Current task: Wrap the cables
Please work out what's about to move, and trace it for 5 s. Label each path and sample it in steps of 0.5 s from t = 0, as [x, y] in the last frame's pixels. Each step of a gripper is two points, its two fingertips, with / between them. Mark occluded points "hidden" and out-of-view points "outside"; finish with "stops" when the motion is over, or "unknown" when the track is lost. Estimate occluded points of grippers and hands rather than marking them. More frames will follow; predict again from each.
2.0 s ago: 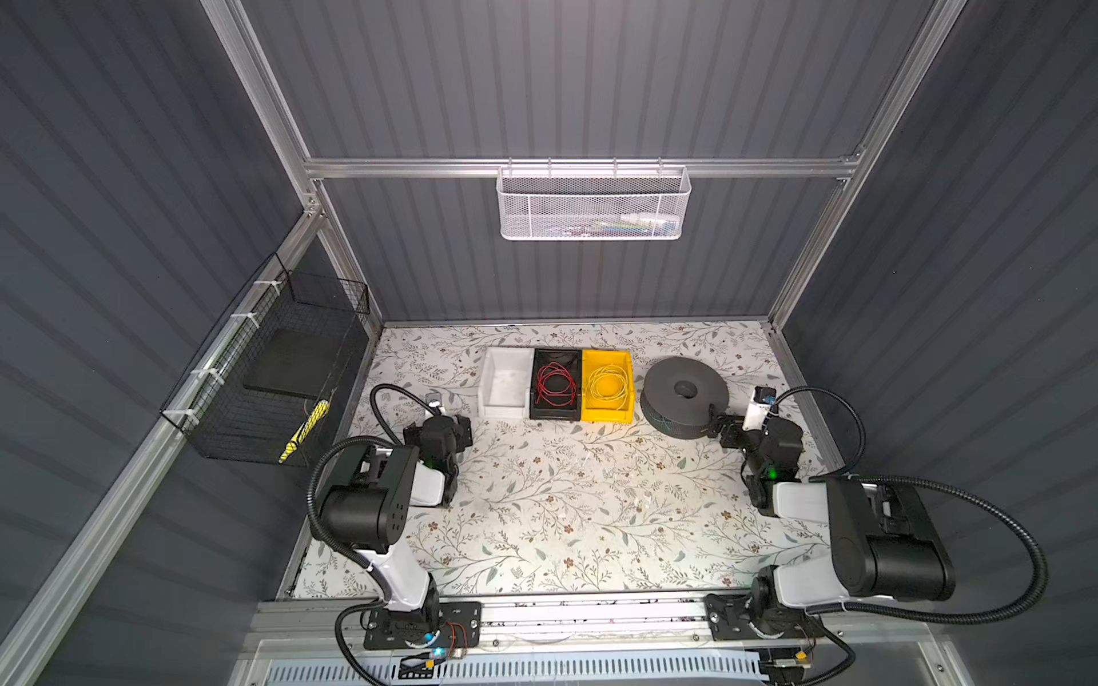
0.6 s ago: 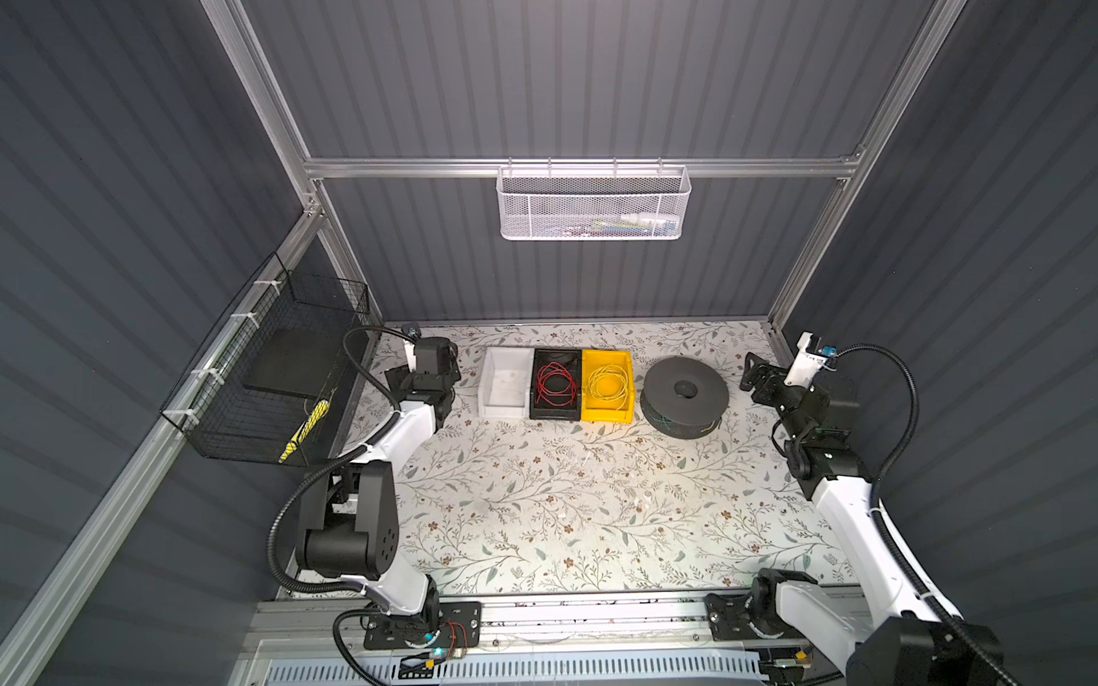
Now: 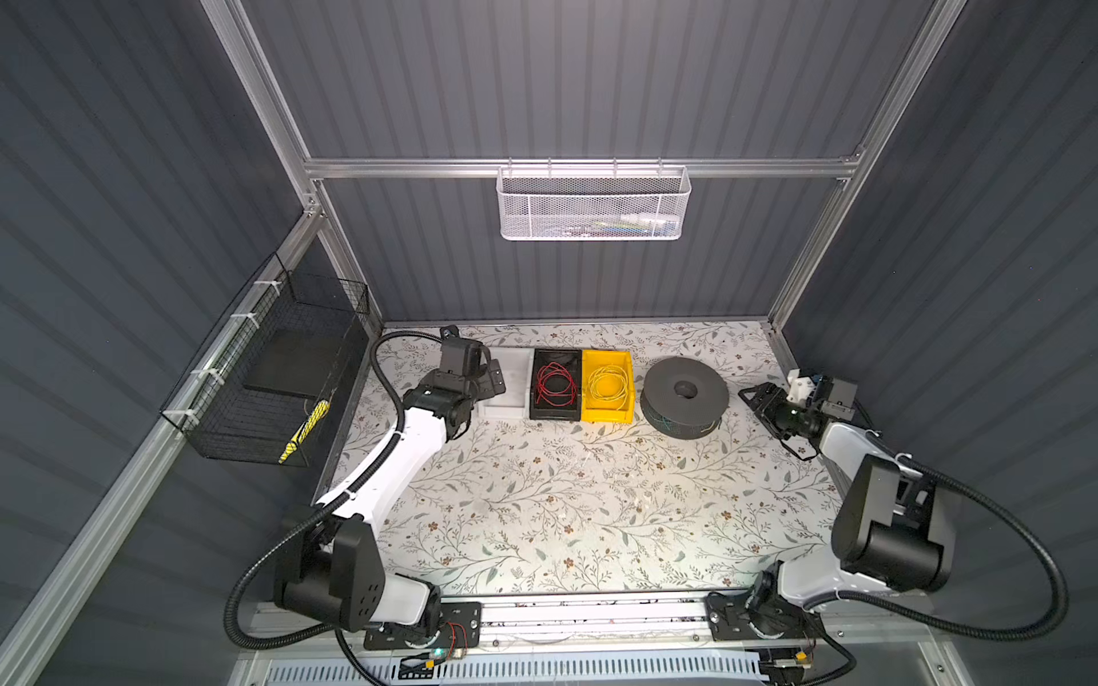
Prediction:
gray cable spool: [684, 396] [683, 395] [685, 391] [691, 390] [654, 416] [597, 473] [576, 484] stops
robot's left gripper: [451, 382]/[494, 371] [461, 379]/[502, 368] [464, 380]/[505, 370] [465, 380]/[506, 368] [466, 382]/[506, 370] [478, 392]/[516, 383] [501, 389]/[533, 382] [530, 378]/[561, 371] [549, 376]/[572, 367] [553, 370]/[572, 358] [560, 375]/[570, 367]
robot's right gripper: [742, 392]/[758, 409] [715, 390]/[721, 401] [715, 385]/[716, 387] [734, 364]/[734, 365] [709, 378]/[710, 379] [617, 457]/[617, 458] [604, 459]/[604, 460] [604, 461]/[608, 467] [614, 446]/[625, 452] [628, 451]/[643, 456] [633, 456]/[649, 460]

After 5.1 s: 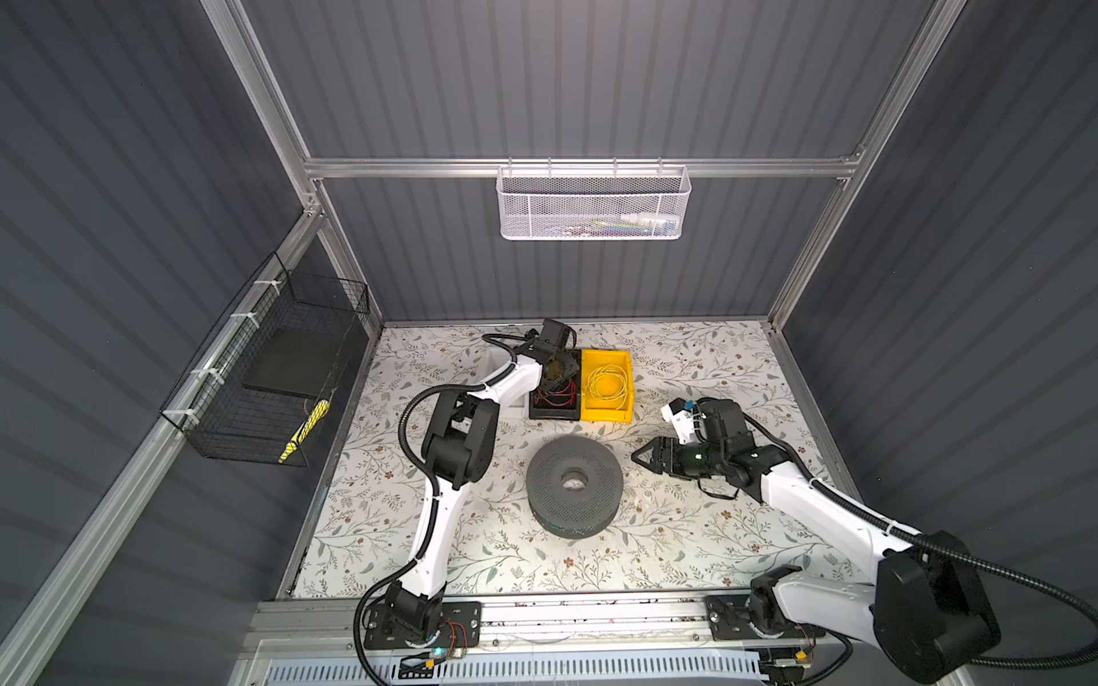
robot's left gripper: [561, 375]/[569, 369] [564, 372]/[565, 372] [566, 348]/[566, 348] [555, 388]/[571, 377] [554, 398]/[568, 387] [553, 400]/[568, 388] [558, 396]/[567, 389] [563, 389]/[564, 389] [563, 356]/[563, 356] [549, 363]/[565, 361] [548, 374]/[563, 386]
robot's right gripper: [633, 456]/[650, 460] [635, 455]/[652, 458] [635, 450]/[653, 453] [634, 447]/[651, 449] [637, 448]/[654, 451] [637, 447]/[653, 451] [637, 447]/[654, 451] [638, 447]/[654, 451] [639, 434]/[656, 437] stops

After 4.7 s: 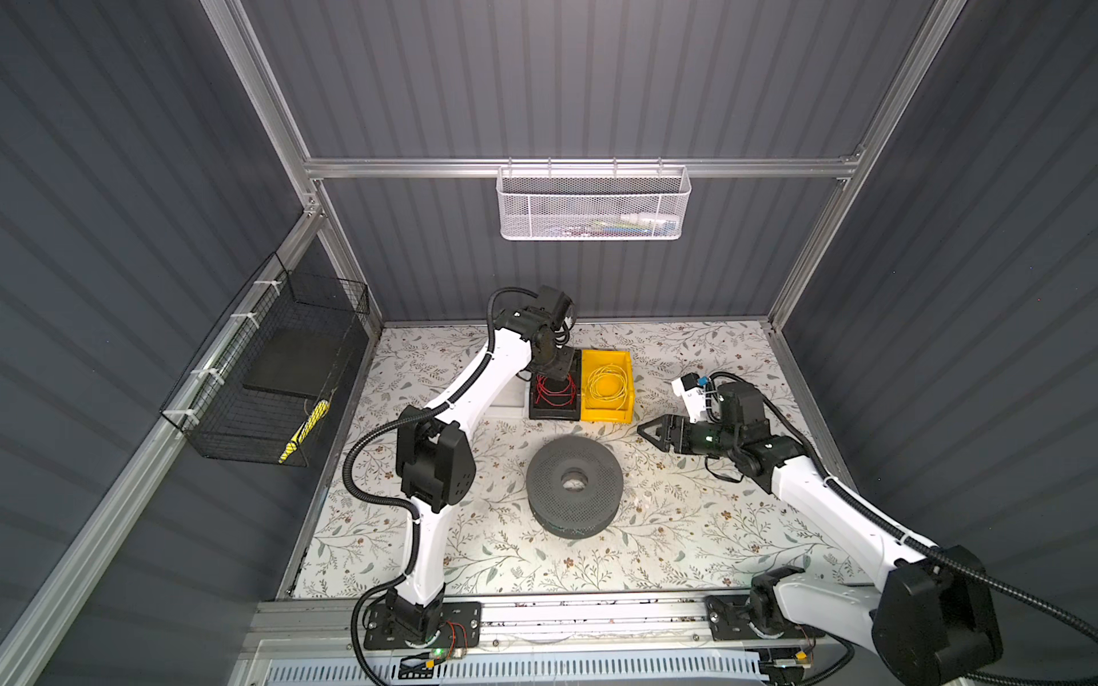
red cable: [556, 384] [556, 384] [557, 384] [558, 384] [559, 379] [560, 357] [588, 347] [613, 348] [624, 351] [630, 352] [642, 350]
robot's left gripper: [546, 367]/[564, 372] [555, 375]/[568, 389] [559, 381]/[570, 396] [567, 387]/[570, 391] [570, 388]/[570, 388] [570, 353]/[571, 354] [598, 328]/[598, 328] [621, 334]/[621, 334] [630, 344]/[630, 343] stops
robot's right gripper: [639, 429]/[656, 431] [639, 435]/[656, 437] [640, 435]/[657, 438] [640, 435]/[658, 438] [641, 434]/[658, 438] [641, 434]/[659, 437] [657, 401]/[672, 397] [646, 411]/[657, 398] [633, 380]/[645, 371] [648, 368]/[648, 368] [698, 362]/[699, 362]

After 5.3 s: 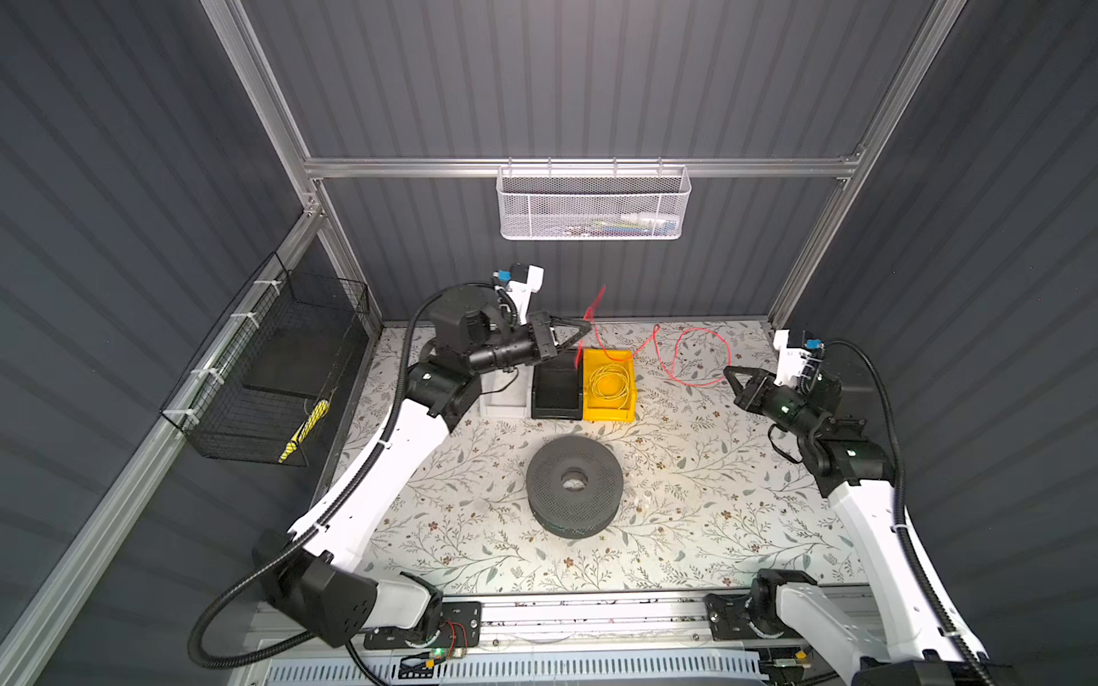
red cable: [650, 348] [623, 354] [633, 371] [640, 376] [638, 353] [642, 353] [639, 365] [644, 354] [648, 351] stops
robot's left gripper: [587, 326]/[587, 325] [516, 323]/[517, 323] [529, 371]/[543, 370] [535, 369]/[559, 367] [561, 406]/[585, 403] [527, 355]/[552, 352] [545, 359]/[566, 354] [583, 403]/[605, 403] [589, 387]/[614, 387] [598, 375]/[619, 373] [610, 366]/[619, 364]
robot's right gripper: [726, 371]/[727, 371] [740, 386]/[740, 386] [723, 380]/[723, 380] [695, 360]/[695, 360] [693, 333]/[693, 334] [706, 331]/[706, 332] [705, 342]/[705, 342] [704, 340]/[704, 340] [713, 335]/[713, 335] stops

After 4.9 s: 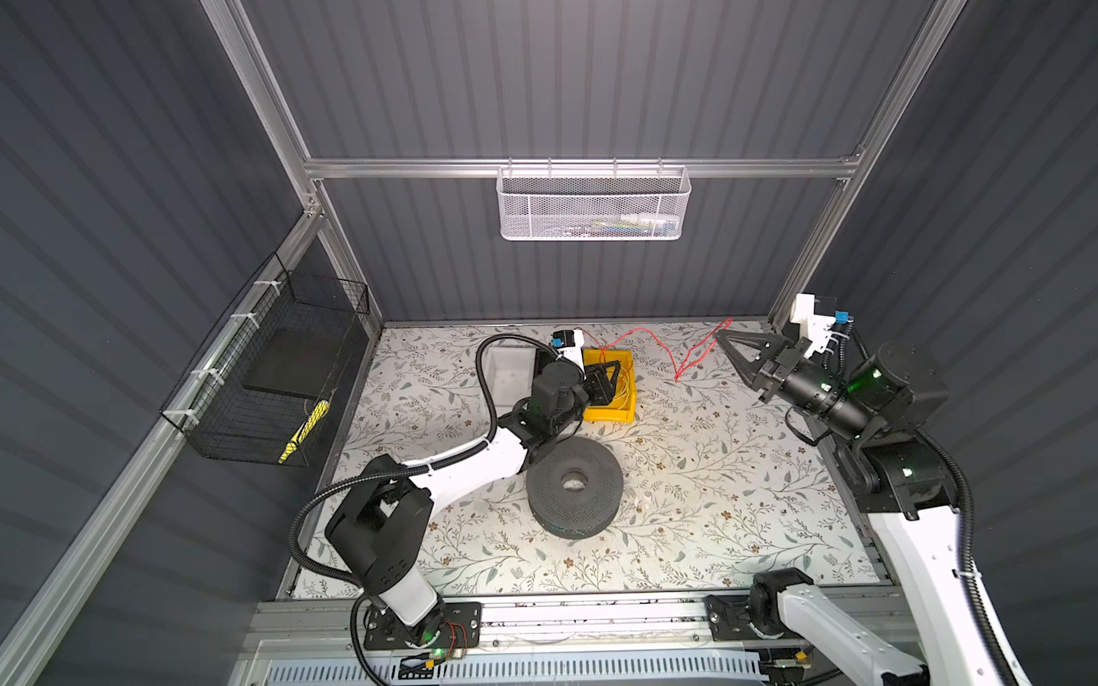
red cable: [655, 350] [657, 346] [636, 335] [627, 358] [594, 419] [621, 350] [619, 385] [613, 408] [617, 406] [631, 396] [643, 388]
robot's left gripper: [606, 366]/[620, 364] [613, 370]/[614, 370] [534, 335]/[535, 335] [559, 344]/[559, 344] [556, 356]/[556, 356] [572, 344]/[573, 344] [575, 343]/[575, 343] [576, 339]/[576, 339] [571, 333]/[571, 333] [554, 324]/[554, 324] [530, 375]/[531, 375]
robot's right gripper: [714, 338]/[714, 338] [715, 339]/[715, 340] [773, 352]/[773, 352] [748, 402]/[748, 402] [725, 378]/[748, 389] [667, 383]/[683, 383] [616, 368]/[625, 377] [604, 371]/[604, 377] [591, 401]/[590, 403] [621, 393]/[621, 393] [703, 382]/[703, 382]

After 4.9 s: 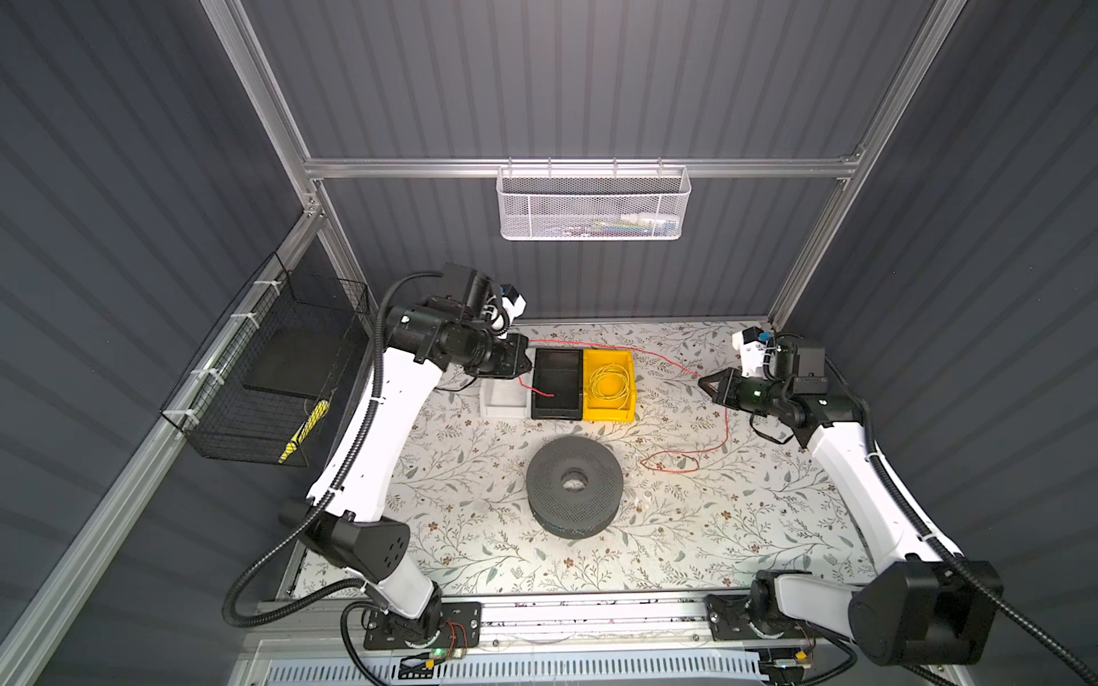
red cable: [643, 388] [638, 388] [653, 378] [657, 365] [656, 362] [655, 364] [654, 366] [654, 365] [655, 355] [673, 381] [676, 396]
robot's left gripper: [528, 367]/[529, 367] [508, 383]/[540, 388] [550, 401]/[580, 396] [603, 396]/[638, 403] [602, 377]/[638, 396] [601, 346]/[634, 366] [624, 331]/[654, 352] [633, 328]/[641, 334] [611, 314]/[612, 315] [556, 399]/[557, 399] [574, 456]/[574, 457]
robot's right gripper: [702, 382]/[702, 382] [687, 385]/[687, 385] [681, 383]/[682, 383] [669, 379]/[669, 379] [664, 380]/[664, 380] [664, 379]/[664, 380] [663, 379]/[663, 379] [663, 379]/[663, 380] [677, 372]/[677, 372] [731, 376]/[731, 376] [744, 375]/[744, 375]

